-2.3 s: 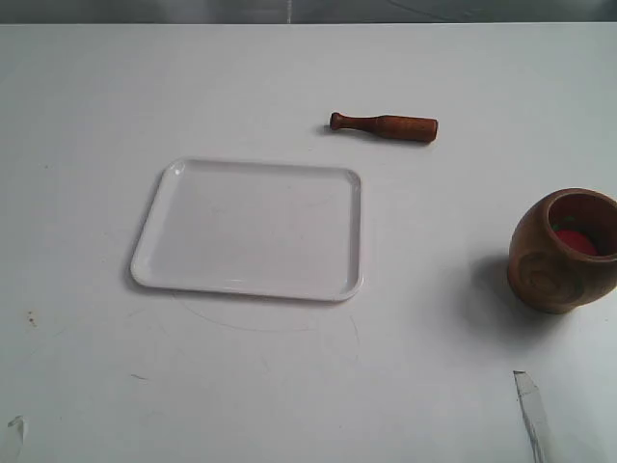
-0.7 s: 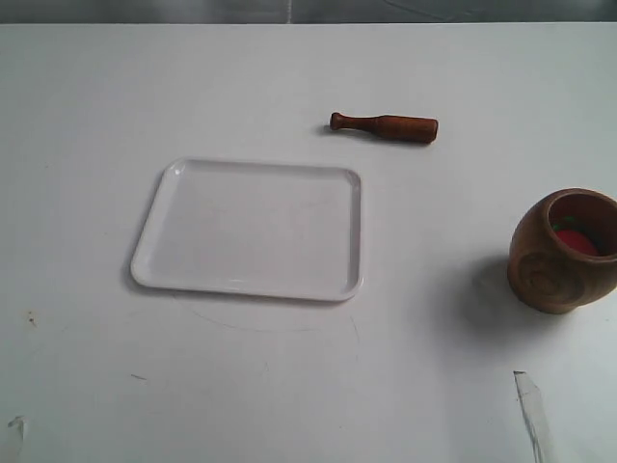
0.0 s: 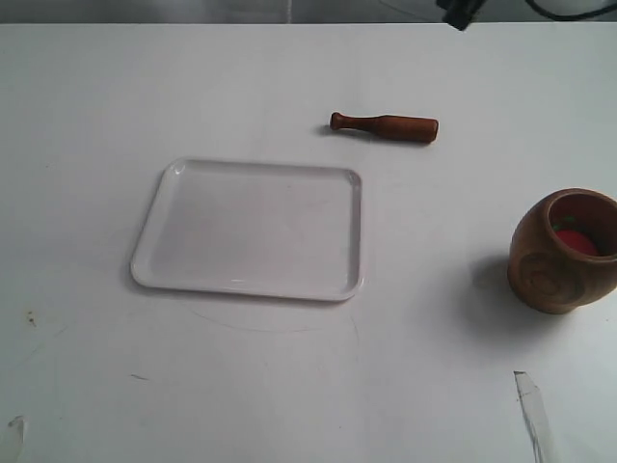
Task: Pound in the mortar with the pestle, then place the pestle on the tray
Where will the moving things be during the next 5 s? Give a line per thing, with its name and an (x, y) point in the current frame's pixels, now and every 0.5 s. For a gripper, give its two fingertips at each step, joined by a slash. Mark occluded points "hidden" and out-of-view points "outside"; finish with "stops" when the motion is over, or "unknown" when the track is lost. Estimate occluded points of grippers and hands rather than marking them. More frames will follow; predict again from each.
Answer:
brown wooden pestle: (385, 127) (385, 127) (385, 127) (385, 128) (375, 104) (428, 40) (537, 21) (580, 129) (602, 189) (590, 175) (589, 179)
robot's right gripper: (447, 5)/(447, 5) (369, 97)/(375, 68) (366, 138)/(370, 107) (356, 141)/(361, 113) (363, 130)/(366, 116) outside outside outside outside (606, 126)/outside (610, 119)/outside

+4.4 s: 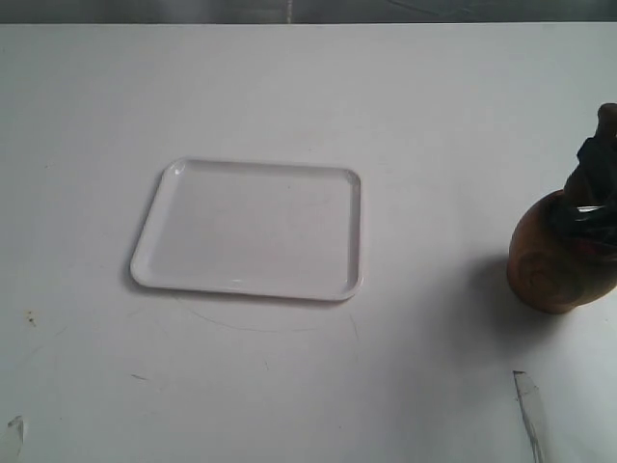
brown wooden pestle: (590, 175) (589, 178) (592, 171) (601, 166) (606, 152) (603, 84) (600, 16) (476, 59) (322, 131) (287, 171) (282, 203)
robot's right gripper: (593, 141)/outside outside (570, 155)/(595, 150) outside (582, 156)/(608, 151) outside outside outside (273, 130)/(276, 110) (245, 209)/(245, 191) (247, 200)/(257, 146)

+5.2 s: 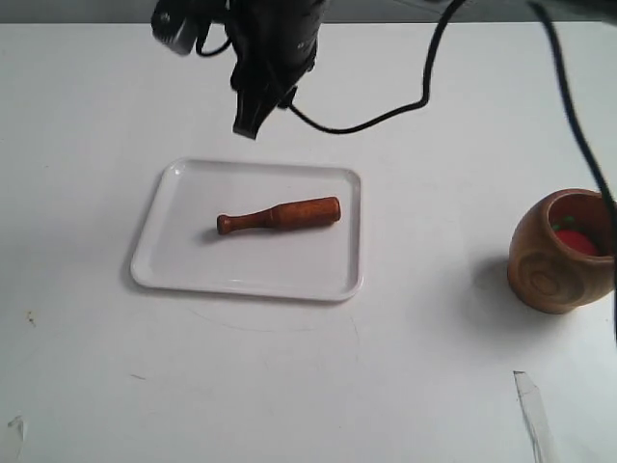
robot's right gripper: (259, 111)/(273, 71) outside outside outside (539, 252)/(539, 252) (516, 283)/(516, 283) (519, 319)/(519, 319) (516, 326)/(516, 326) outside outside outside

